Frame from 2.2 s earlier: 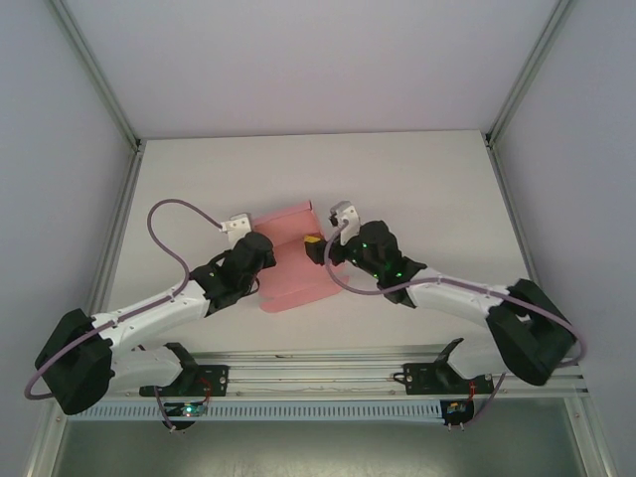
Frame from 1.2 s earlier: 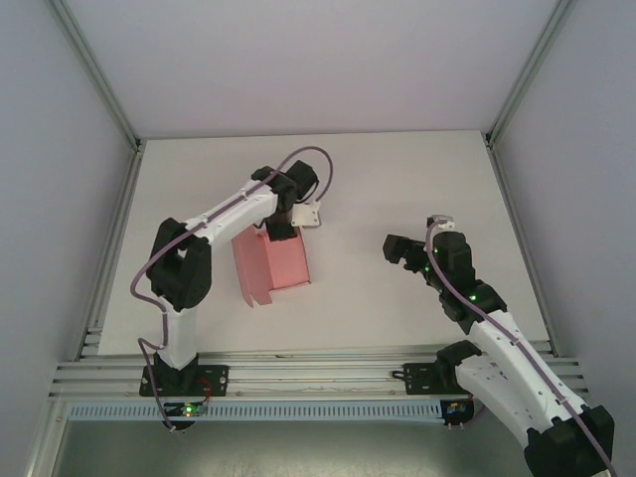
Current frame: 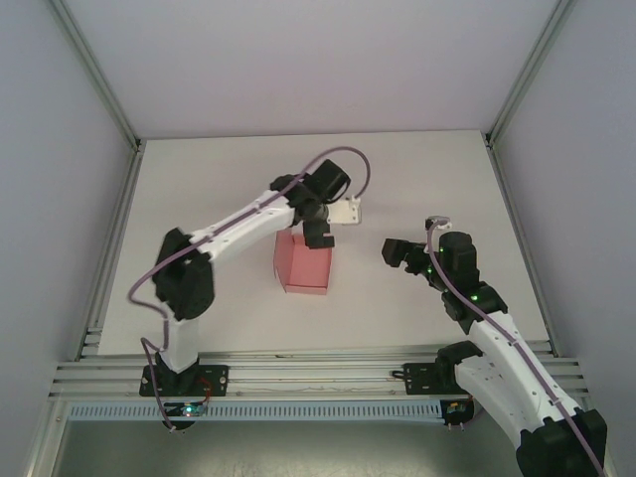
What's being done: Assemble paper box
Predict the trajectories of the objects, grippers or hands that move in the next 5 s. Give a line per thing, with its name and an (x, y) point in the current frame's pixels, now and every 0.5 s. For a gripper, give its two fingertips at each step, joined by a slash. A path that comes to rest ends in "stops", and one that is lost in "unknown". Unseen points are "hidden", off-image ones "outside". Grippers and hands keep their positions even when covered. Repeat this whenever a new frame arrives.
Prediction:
pink paper box: (301, 256) (301, 256) (298, 246) (298, 236) (312, 242) (315, 243) (315, 243) (315, 243) (313, 236) (312, 238) (310, 248)
robot's left gripper: (324, 199)/(328, 236) (227, 209)/(267, 213) (214, 237)/(251, 234) (214, 240)/(251, 237) (231, 244)/(267, 243) (251, 233)/(284, 239) (272, 218)/(297, 231) (283, 226)/(288, 229) (285, 220)/(285, 221) (286, 214)/(287, 214) (285, 230)/(291, 229)
robot's right gripper: (388, 238)/(419, 241) (321, 235)/(345, 222) (308, 241)/(322, 231) (330, 245)/(333, 244) (336, 260)/(345, 260) (343, 232)/(377, 228) (333, 210)/(348, 195) (341, 218)/(343, 215) (339, 211)/(339, 210) (335, 214)/(335, 214) (338, 233)/(338, 233)

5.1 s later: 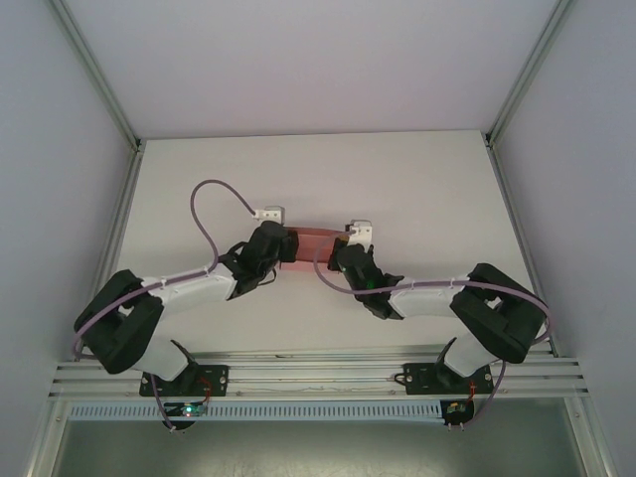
pink paper box: (310, 249) (303, 260) (300, 264) (298, 263) (299, 260) (301, 261) (302, 261) (305, 262) (316, 255) (327, 249) (334, 245)
robot's left gripper: (283, 233)/(294, 233) (260, 246)/(293, 246) (244, 243)/(276, 235) (260, 251)/(285, 242) (265, 260)/(284, 253) (277, 256)/(283, 254) (273, 260)/(276, 259) (277, 261)/(278, 260) (281, 259)/(286, 254) (293, 229)/(320, 241) (304, 249)/(325, 281)
robot's right gripper: (339, 235)/(340, 235) (332, 246)/(332, 246) (327, 250)/(327, 250) (325, 259)/(329, 258) (323, 284)/(348, 271) (334, 270)/(365, 263) (325, 253)/(350, 258) (310, 250)/(328, 257) (313, 245)/(322, 249) (329, 241)/(338, 247) (342, 234)/(348, 245)

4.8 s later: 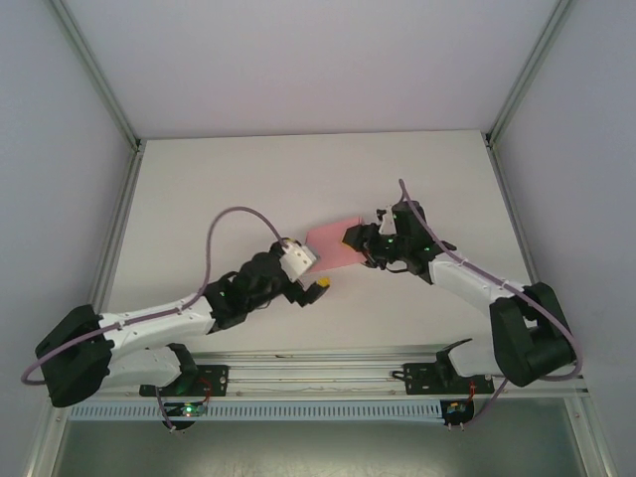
pink paper box: (334, 244) (335, 245) (335, 246) (327, 263) (323, 268) (320, 273) (319, 272) (317, 271) (316, 272) (313, 277) (309, 282)
robot's left gripper: (301, 246)/(327, 275) (309, 245)/(324, 269) (315, 250)/(323, 264) (311, 262)/(316, 276) (302, 272)/(307, 285) (303, 271)/(307, 284) (304, 271)/(307, 283) (302, 271)/(305, 283) (301, 270)/(304, 283) (301, 271)/(304, 283) (301, 259)/(313, 289)
robot's right gripper: (340, 237)/(347, 247) (341, 238)/(348, 251) (340, 235)/(353, 260) (372, 219)/(395, 223) (346, 248)/(364, 241) (342, 251)/(352, 246) (347, 253)/(347, 253) (341, 252)/(341, 252) (342, 254)/(343, 254) (342, 258)/(343, 258) (336, 266)/(336, 266)

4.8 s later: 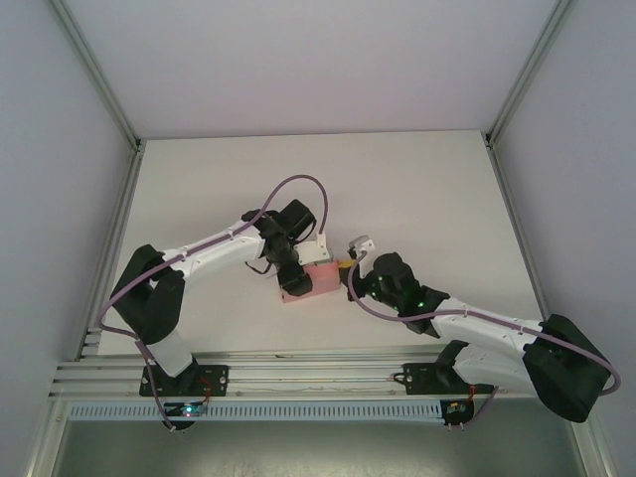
robot's left gripper: (301, 265)/(308, 287) (303, 250)/(318, 282) (264, 257)/(288, 273) (269, 271)/(280, 277) (276, 277)/(276, 277) (277, 279)/(277, 279) (277, 279)/(277, 279) (278, 281)/(278, 281) (280, 280)/(280, 280) (280, 280)/(281, 280) (261, 288)/(295, 301)
robot's right gripper: (338, 264)/(338, 264) (340, 265)/(341, 265) (336, 267)/(336, 267) (335, 267)/(336, 267) (334, 272)/(335, 272) (334, 275)/(334, 275) (334, 276)/(334, 276) (334, 277)/(335, 277) (328, 262)/(356, 258) (333, 268)/(353, 268) (333, 269)/(350, 273)

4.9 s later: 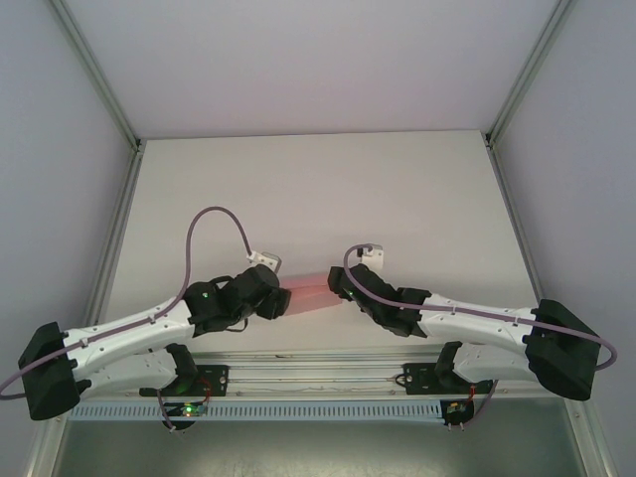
pink paper box: (311, 293) (311, 293) (311, 293) (310, 291) (308, 292) (307, 296) (306, 297) (306, 292) (313, 263) (319, 248) (321, 254)
robot's left gripper: (262, 284)/(287, 293) (259, 283)/(293, 286) (264, 291)/(287, 287) (280, 287)/(281, 286) (278, 288)/(282, 287) (262, 281)/(291, 279) (221, 263)/(258, 257) (214, 264)/(252, 258) (209, 265)/(247, 259) stops
robot's right gripper: (333, 269)/(350, 272) (333, 271)/(347, 274) (333, 271)/(345, 274) (332, 270)/(335, 270) (332, 272)/(334, 271) (331, 274)/(346, 271) (305, 294)/(318, 257) (302, 301)/(300, 268) (311, 264)/(313, 253) (317, 254)/(318, 242) (318, 277)/(318, 246)

